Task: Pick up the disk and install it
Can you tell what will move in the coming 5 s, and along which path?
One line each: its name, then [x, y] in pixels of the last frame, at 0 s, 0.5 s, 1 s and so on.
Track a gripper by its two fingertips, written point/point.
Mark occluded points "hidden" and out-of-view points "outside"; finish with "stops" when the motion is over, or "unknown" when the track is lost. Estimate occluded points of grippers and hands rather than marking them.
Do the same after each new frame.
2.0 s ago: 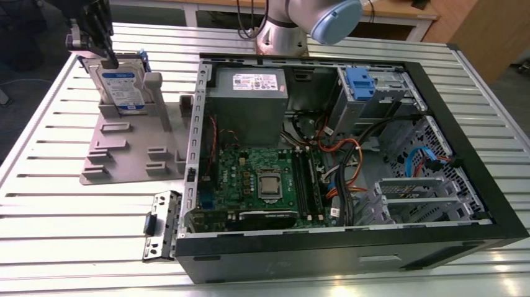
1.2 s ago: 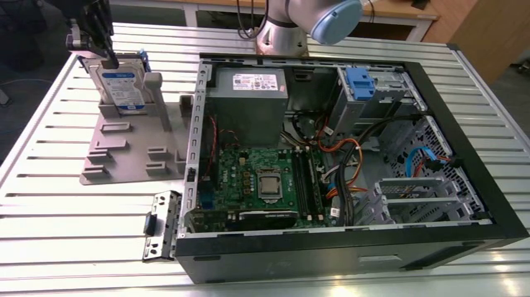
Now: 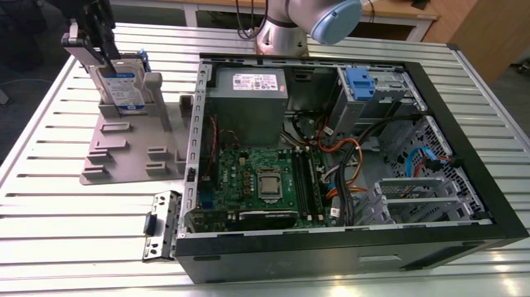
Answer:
gripper: [114, 59]/[110, 74] [113, 56]/[109, 71] [110, 53]/[105, 68] [108, 49]/[103, 64] [106, 46]/[101, 60] [107, 48]/[102, 62] [108, 53]/[103, 67] [109, 57]/[104, 71] [110, 61]/[106, 74] [112, 65]/[107, 78] [113, 67]/[108, 80]

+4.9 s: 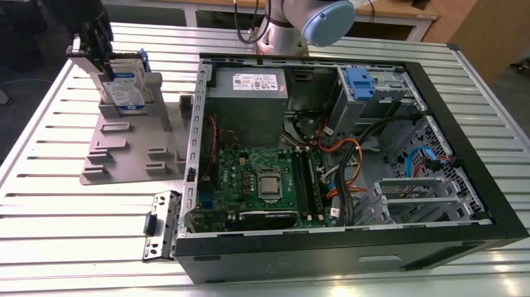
hard disk in blue caddy: [119, 84] [119, 84] [119, 84] [120, 84] [120, 84] [120, 84] [120, 83] [119, 80] [118, 77] [117, 73] [116, 70]
gripper: [113, 67]/[108, 80] [113, 67]/[108, 80] [113, 67]/[108, 80] [112, 69]/[109, 79] [112, 70]/[109, 79] [112, 70]/[109, 79] [112, 69]/[109, 79] [111, 66]/[108, 76] [110, 63]/[106, 72] [108, 58]/[104, 68] [106, 55]/[103, 65]

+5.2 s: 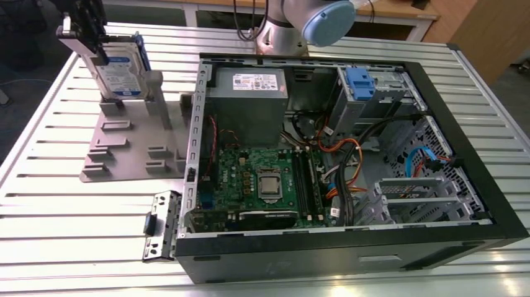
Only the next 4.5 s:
hard disk in blue caddy: [115, 68] [115, 65] [114, 63] [113, 60] [112, 58] [112, 56] [111, 54] [110, 51] stops
gripper: [106, 54]/[103, 64] [105, 51]/[101, 61] [104, 48]/[100, 58] [103, 46]/[99, 56] [102, 43]/[98, 53] [101, 41]/[97, 51] [100, 39]/[96, 48] [99, 36]/[95, 46] [97, 33]/[94, 43] [96, 31]/[92, 40]

